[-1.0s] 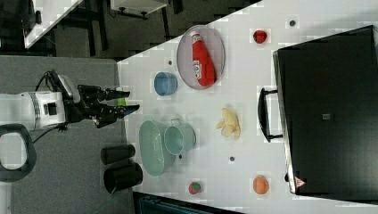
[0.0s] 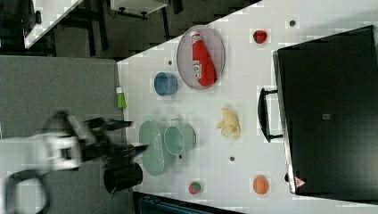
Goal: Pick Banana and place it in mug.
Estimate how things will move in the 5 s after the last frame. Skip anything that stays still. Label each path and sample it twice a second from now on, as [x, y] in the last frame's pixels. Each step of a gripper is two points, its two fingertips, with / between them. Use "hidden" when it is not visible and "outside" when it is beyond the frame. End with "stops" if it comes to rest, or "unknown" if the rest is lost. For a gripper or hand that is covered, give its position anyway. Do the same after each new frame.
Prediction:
peeled yellow banana: [229, 124] [229, 124] [229, 124] [228, 122] [227, 120] [225, 117] [203, 123] [173, 131] [162, 135] [156, 138] [150, 140]
black robot gripper: [132, 123]/[148, 146] [168, 123]/[186, 140] [204, 124]/[223, 134] [217, 123]/[233, 130] [221, 122]/[232, 127] [224, 121]/[230, 124] [204, 128]/[209, 130] [175, 138]/[179, 140] [163, 142]/[168, 144] [156, 144]/[161, 146] [148, 146]/[154, 148]

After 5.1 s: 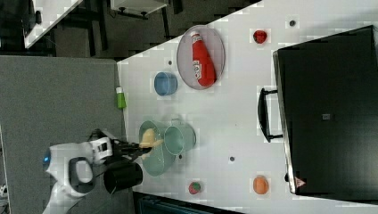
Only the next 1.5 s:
peeled yellow banana: [149, 141] [169, 139] [179, 138] [180, 139]
black robot gripper: [146, 146]/[152, 149] [153, 143]/[163, 152] [141, 134]/[155, 148] [116, 120]/[131, 139]

